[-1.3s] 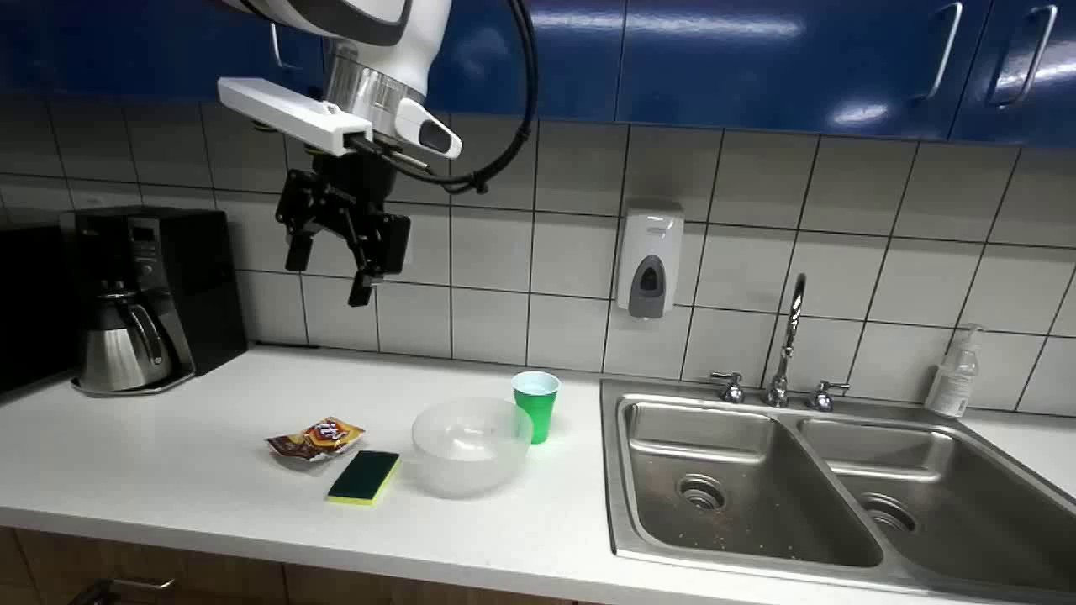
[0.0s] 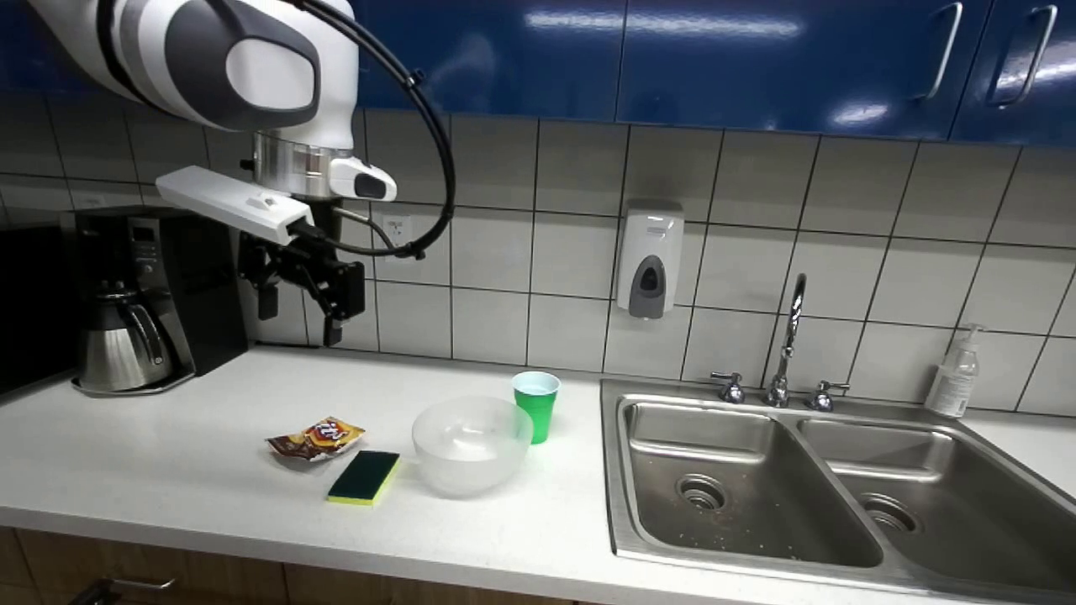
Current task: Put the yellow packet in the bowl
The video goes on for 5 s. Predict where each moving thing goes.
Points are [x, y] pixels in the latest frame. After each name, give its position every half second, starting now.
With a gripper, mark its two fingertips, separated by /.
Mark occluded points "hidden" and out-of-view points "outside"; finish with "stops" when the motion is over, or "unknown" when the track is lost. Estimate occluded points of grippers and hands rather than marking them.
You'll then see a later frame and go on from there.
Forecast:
gripper: [333, 341]/[271, 319] [311, 370]/[250, 349] [307, 400]/[246, 384] [314, 413]/[257, 401] [329, 429]/[274, 420] [334, 433]/[281, 424] [335, 441]/[285, 432] [341, 441]/[293, 432] [335, 443]/[302, 437] [320, 441]/[314, 440] [318, 438]/[317, 438]

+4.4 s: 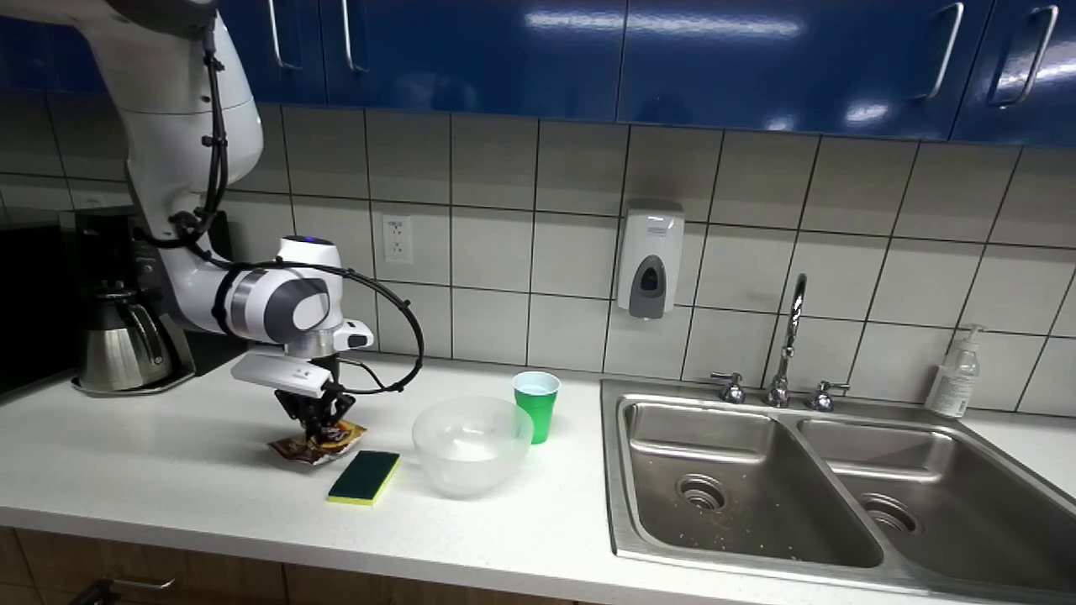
yellow and brown snack packet: [318, 442] [319, 441] [336, 411] [357, 374] [389, 366] [424, 392] [453, 421] [474, 446] [474, 459] stops
gripper: [323, 442]/[312, 440] [317, 440]/[317, 440] [330, 403]/[329, 403] [349, 362]/[349, 362] [387, 357]/[386, 357] [426, 386]/[426, 386] [447, 425]/[447, 424] [475, 449]/[475, 448] [491, 460]/[470, 452] [497, 441]/[454, 426] [465, 417]/[419, 404]

